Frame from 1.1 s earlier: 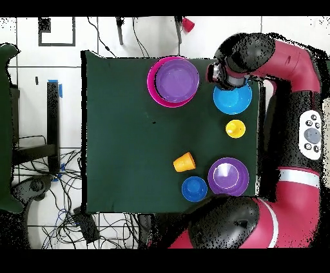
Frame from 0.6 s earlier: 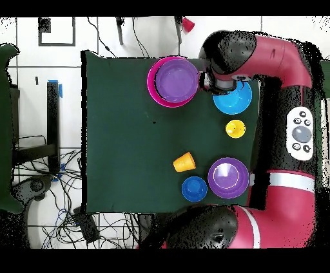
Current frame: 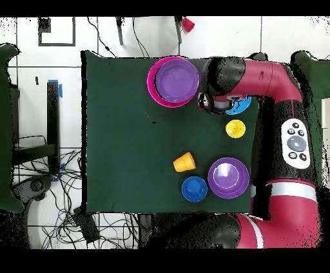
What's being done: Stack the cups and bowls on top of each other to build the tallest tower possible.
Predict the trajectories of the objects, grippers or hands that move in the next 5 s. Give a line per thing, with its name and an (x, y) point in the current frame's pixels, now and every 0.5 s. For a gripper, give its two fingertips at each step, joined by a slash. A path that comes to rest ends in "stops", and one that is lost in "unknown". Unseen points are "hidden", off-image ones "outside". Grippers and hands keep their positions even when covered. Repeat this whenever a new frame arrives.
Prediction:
gripper: (209, 110)/(220, 110) (217, 116)/(228, 117) (220, 118)/(231, 119) (219, 120)/(230, 121) (218, 123)/(228, 124) (221, 125)/(231, 126) (220, 124)/(230, 125) (219, 117)/(229, 118) (214, 117)/(224, 118) (212, 120)/(222, 121) (215, 118)/(225, 119)

